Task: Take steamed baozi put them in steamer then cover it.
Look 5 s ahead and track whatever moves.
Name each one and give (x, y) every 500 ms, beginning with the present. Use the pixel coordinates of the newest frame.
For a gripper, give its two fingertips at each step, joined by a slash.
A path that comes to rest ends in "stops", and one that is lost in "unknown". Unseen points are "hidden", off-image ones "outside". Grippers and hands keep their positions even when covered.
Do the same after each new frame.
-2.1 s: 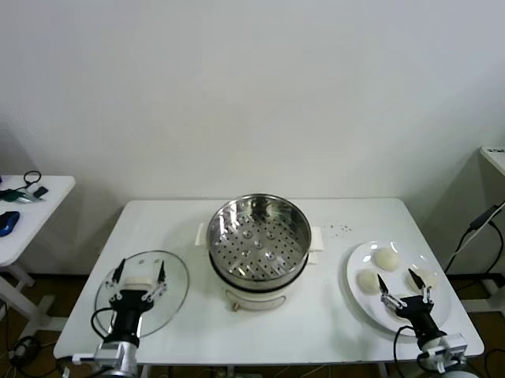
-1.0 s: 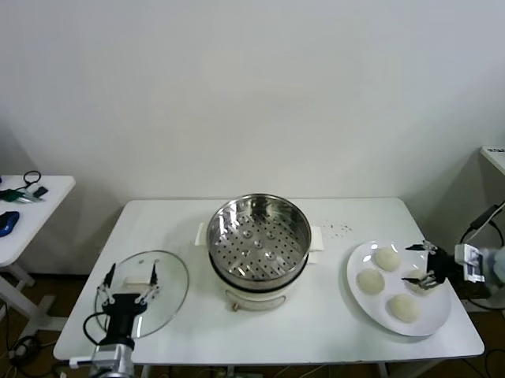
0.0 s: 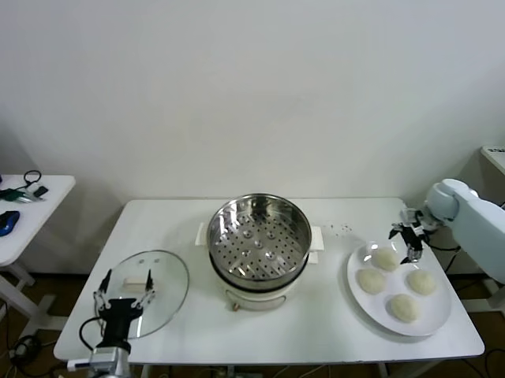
white baozi: (387, 259) (386, 259) (383, 249) (379, 232) (365, 213) (314, 186) (264, 202) (256, 220) stops
robot's left gripper: (110, 269)/(148, 268) (110, 270)/(148, 269) (109, 271)/(148, 270) (109, 272)/(148, 271) (113, 271)/(151, 271) (116, 272)/(154, 273) (115, 275)/(153, 276) (116, 277)/(154, 279) stops
robot's right gripper: (389, 243)/(400, 268) (384, 248)/(396, 273) (384, 252)/(394, 273) (383, 240)/(395, 260) (348, 192)/(368, 208) (286, 188)/(310, 195) (249, 210)/(274, 212) (245, 223)/(270, 224) (244, 222)/(272, 224) (260, 197)/(288, 208) (332, 204)/(346, 232)

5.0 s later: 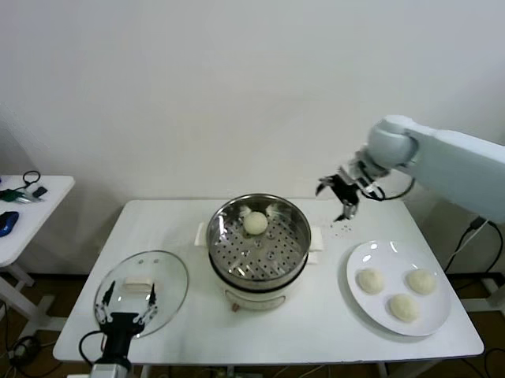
white baozi: (371, 281) (371, 281) (371, 281) (370, 281) (368, 280) (372, 265) (340, 222) (287, 197) (244, 220) (238, 241) (238, 244)
robot's right gripper: (332, 204)/(346, 232) (372, 252)/(381, 282) (378, 266)/(386, 294) (372, 269)/(379, 296) (369, 271)/(376, 294) (373, 251)/(379, 274) (342, 197)/(347, 220) (277, 187)/(282, 210) (240, 217)/(246, 240) (236, 234)/(242, 257) (237, 232)/(245, 259)

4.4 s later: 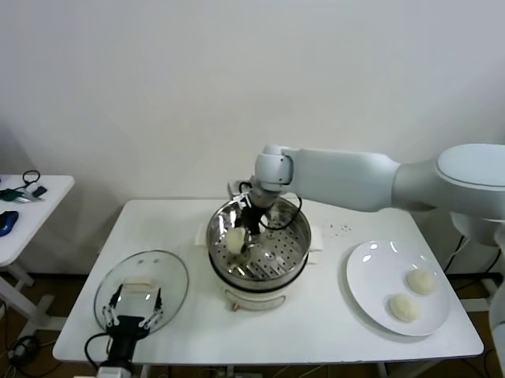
white baozi: (404, 308) (404, 308) (404, 308) (404, 308) (404, 308) (404, 308) (404, 307) (403, 307) (402, 294) (395, 247) (340, 208)
robot's left gripper: (122, 283)/(159, 287) (123, 283)/(160, 287) (121, 285)/(159, 288) (114, 288)/(152, 292) (113, 286)/(151, 289) (110, 291)/(149, 293) (109, 294)/(148, 295) (111, 292)/(149, 294) (113, 292)/(151, 294) (120, 289)/(158, 292) (123, 288)/(160, 292)
robot's right gripper: (236, 232)/(243, 255) (237, 234)/(245, 260) (256, 216)/(265, 243) (320, 218)/(332, 247) (372, 260)/(386, 290) (400, 282)/(416, 313) (401, 291)/(417, 322) (398, 295)/(413, 323) (397, 288)/(412, 313) (380, 237)/(403, 256) (322, 207)/(349, 216)

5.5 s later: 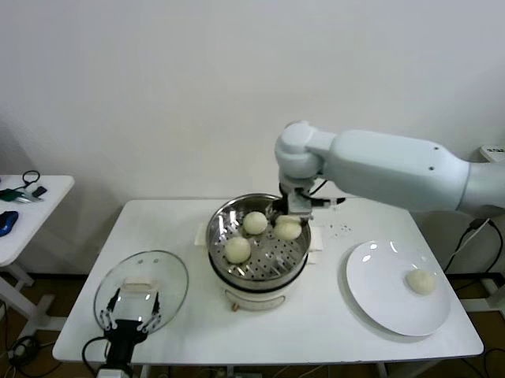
white baozi: (288, 228) (272, 254) (269, 262) stops
white baozi: (421, 281) (421, 281) (421, 281) (421, 281) (421, 281) (421, 281) (421, 281) (421, 281) (420, 281) (411, 265) (377, 223)
robot's right gripper: (272, 232)/(300, 232) (258, 258)/(285, 256) (254, 263)/(286, 260) (260, 237)/(292, 240) (317, 204)/(338, 229) (389, 234)/(402, 264) (423, 262)/(434, 291) (422, 267)/(433, 295) (416, 272)/(427, 298) (414, 265)/(423, 287) (375, 211)/(381, 233)

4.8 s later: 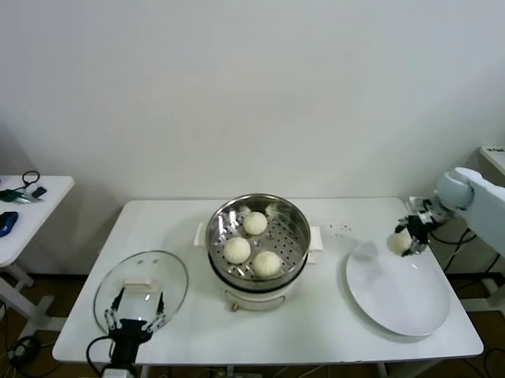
white baozi: (399, 243) (345, 193) (324, 207) (302, 221) (281, 235) stops
robot's left gripper: (123, 287)/(160, 291) (132, 284)/(169, 289) (133, 282)/(169, 288) (133, 281)/(169, 287) (134, 280)/(170, 286) (134, 281)/(170, 286) (129, 275)/(165, 280) (128, 266)/(164, 272) (124, 259)/(159, 270) (135, 254)/(155, 274) (136, 267)/(143, 289)
robot's right gripper: (395, 235)/(402, 256) (341, 187)/(347, 208) (287, 195)/(293, 216) (281, 218)/(287, 239) (279, 225)/(286, 248) (282, 214)/(290, 240) (291, 182)/(294, 211) (309, 166)/(296, 193) (341, 176)/(318, 194) (367, 215)/(340, 227) (374, 241)/(346, 251)

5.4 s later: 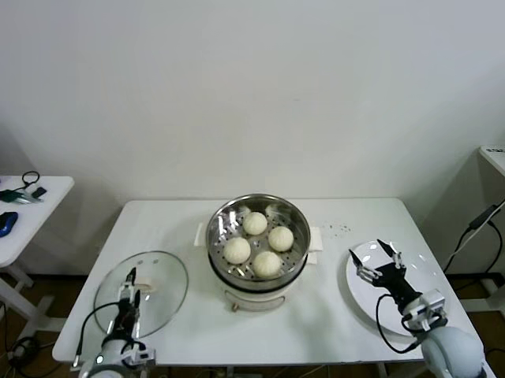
glass lid with white handle: (141, 295) (141, 295) (139, 295) (137, 295) (135, 294) (129, 280) (131, 255) (159, 237) (204, 235) (234, 236) (252, 231)
robot's left gripper: (135, 267)/(140, 289) (133, 262)/(138, 282) (135, 255)/(140, 274) (138, 263)/(140, 270) (136, 264)/(137, 266) (129, 250)/(130, 252) (119, 225)/(120, 227) (150, 194)/(151, 196) (200, 203)/(200, 205) (234, 197)/(235, 200) (250, 197)/(250, 199)
robot's right gripper: (377, 245)/(349, 255) (378, 248)/(350, 258) (377, 253)/(349, 263) (376, 253)/(348, 263) (376, 250)/(348, 260) (380, 245)/(352, 255) (383, 241)/(356, 251) (384, 237)/(356, 248) (383, 239)/(356, 249) (384, 240)/(357, 250) (389, 242)/(361, 251)

